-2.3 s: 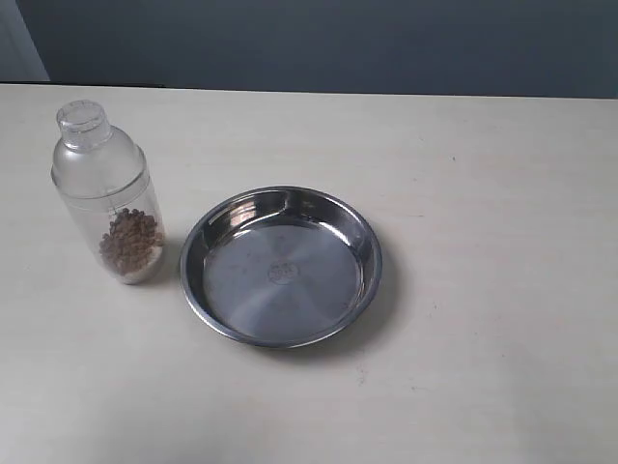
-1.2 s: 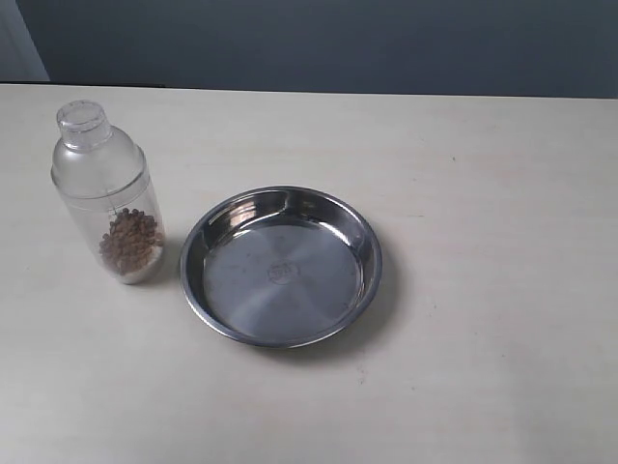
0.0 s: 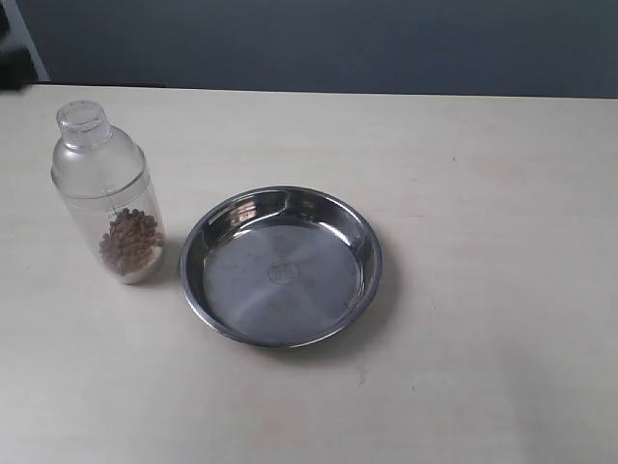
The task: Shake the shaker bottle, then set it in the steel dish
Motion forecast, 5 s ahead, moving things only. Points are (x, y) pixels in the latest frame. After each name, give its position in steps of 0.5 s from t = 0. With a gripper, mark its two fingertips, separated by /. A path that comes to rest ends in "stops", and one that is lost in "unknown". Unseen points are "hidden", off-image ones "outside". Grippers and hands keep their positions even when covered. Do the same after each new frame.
clear shaker bottle with grains: (108, 192) (108, 192) (110, 191) (109, 187) (103, 183) (110, 165) (195, 117) (280, 124) (307, 160) (296, 170) (276, 166)
robot's left gripper: outside (37, 97)/(128, 112) (62, 149)/(145, 158) (79, 176)/(157, 186) (75, 178)/(153, 185) (74, 180)/(139, 178) (110, 66)/(174, 66) (228, 111)/(298, 144) (269, 163)/(334, 195) (267, 151)/(331, 184) (245, 112)/(315, 131)

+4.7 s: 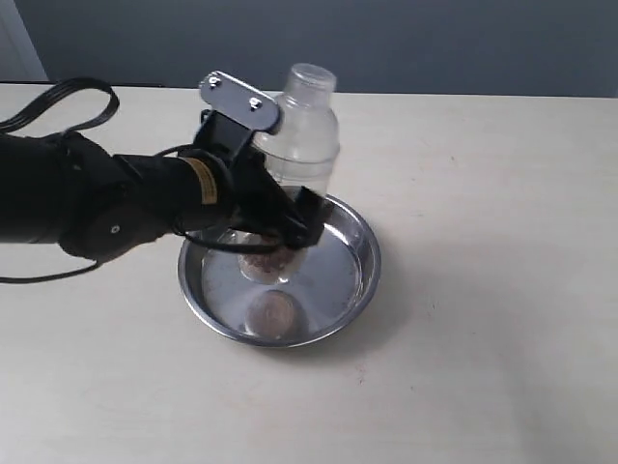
clear shaker bottle with grains: (292, 174) (265, 160) (256, 94) (261, 139) (271, 114) (283, 106) (279, 162) (283, 139) (282, 159) (286, 131) (286, 134)
robot's left gripper: (261, 163)/(324, 191) (237, 105)/(308, 127) (234, 111)/(304, 129) (237, 144)/(306, 164) (256, 59)/(333, 80) (263, 132)/(331, 153) (261, 130)/(330, 155) (265, 90)/(337, 113) (259, 147)/(325, 167) (258, 104)/(328, 126) (270, 146)/(336, 173)

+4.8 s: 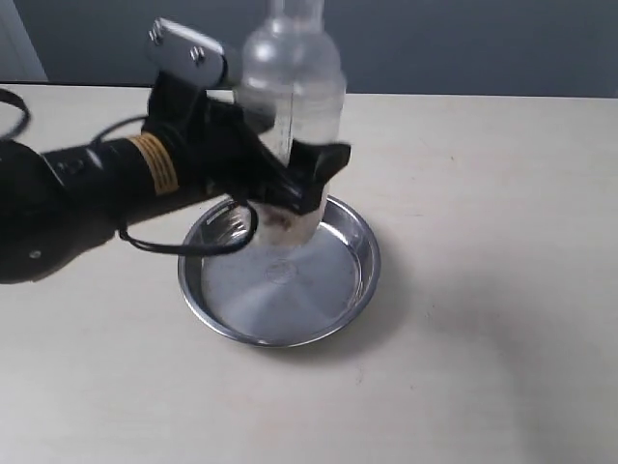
clear shaker bottle with grains: (289, 114) (281, 164) (287, 126) (278, 65) (263, 98) (272, 166) (259, 161) (237, 151) (248, 144) (295, 160) (288, 146)
robot's left gripper: (271, 103)/(341, 131) (262, 144)/(328, 171) (260, 65)/(335, 84) (264, 156)/(329, 179) (232, 110)/(303, 129) (260, 158)/(325, 186) (226, 133)/(293, 147) (230, 149)/(295, 166) (240, 144)/(306, 156) (272, 152)/(339, 175) (251, 154)/(316, 177)

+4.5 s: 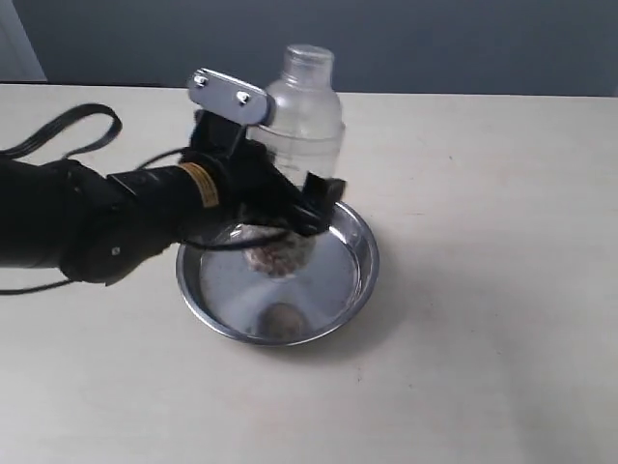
clear shaker bottle with grains: (295, 160) (288, 146) (281, 132) (274, 137) (273, 136) (278, 89) (282, 69) (279, 114) (274, 174) (275, 96) (282, 87)
robot's left gripper: (272, 152)/(339, 175) (251, 154)/(316, 177) (258, 156)/(322, 173) (253, 60)/(327, 76) (257, 96)/(326, 115) (254, 160)/(317, 177) (266, 79)/(337, 98) (259, 43)/(333, 60) (257, 103)/(325, 119) (256, 134)/(321, 154) (258, 174)/(318, 193)

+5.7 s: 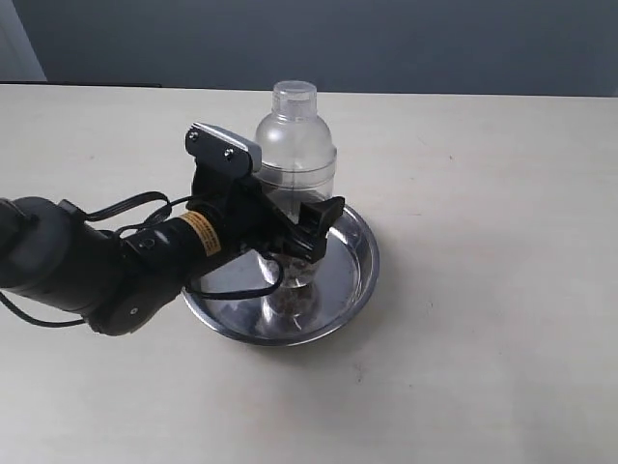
clear shaker bottle with grains: (295, 184) (289, 184) (293, 184) (281, 191) (270, 199) stops
robot's left gripper: (272, 165)/(330, 187) (266, 166)/(323, 188) (268, 166)/(325, 191) (256, 168)/(314, 189) (242, 187)/(305, 210) (238, 158)/(306, 182) (206, 72)/(290, 104) (176, 22)/(181, 24) (104, 30)/(105, 30) (31, 88)/(31, 88) outside

